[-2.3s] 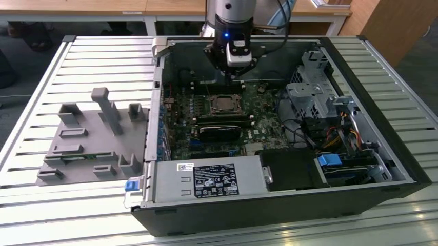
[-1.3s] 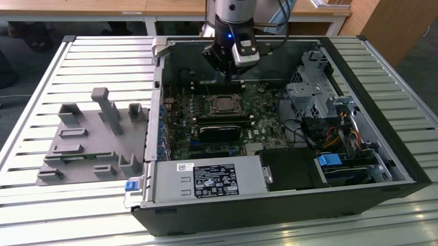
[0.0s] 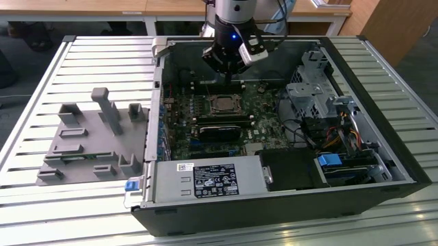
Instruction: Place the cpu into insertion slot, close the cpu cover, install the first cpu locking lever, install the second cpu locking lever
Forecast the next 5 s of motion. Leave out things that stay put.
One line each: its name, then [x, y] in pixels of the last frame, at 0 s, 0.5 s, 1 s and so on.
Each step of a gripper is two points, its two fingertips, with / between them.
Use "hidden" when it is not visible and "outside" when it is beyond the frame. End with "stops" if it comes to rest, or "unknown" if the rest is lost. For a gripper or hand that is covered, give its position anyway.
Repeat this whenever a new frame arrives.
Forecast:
gripper: [228, 85]/[228, 85] [228, 85]/[228, 85] [228, 85]/[227, 85] [228, 85]/[227, 85] [227, 85]/[227, 85] [226, 85]/[225, 85] [222, 85]/[222, 85] [220, 86]/[220, 86] [216, 86]/[216, 86] [211, 86]/[211, 86] [207, 86]/[207, 86]

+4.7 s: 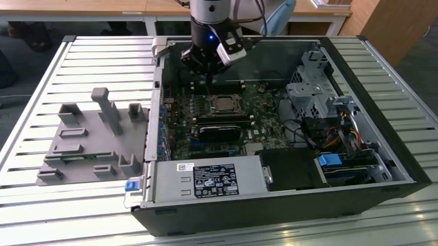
gripper: [209, 86]/[209, 86] [206, 86]/[205, 86] [203, 86]/[203, 86] [200, 85]/[200, 85] [200, 84]/[200, 84] [200, 83]/[200, 83] [202, 83]/[202, 83] [205, 83]/[205, 83] [208, 83]/[208, 83] [210, 83]/[210, 83] [211, 83]/[211, 83]

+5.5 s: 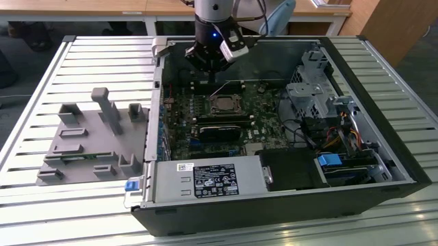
gripper: [212, 83]/[212, 83] [215, 83]/[214, 83] [215, 81]/[215, 81] [216, 82]/[216, 82] [218, 83]/[218, 83] [221, 84]/[220, 84] [222, 84]/[221, 84] [223, 85]/[222, 85] [224, 85]/[224, 85] stops

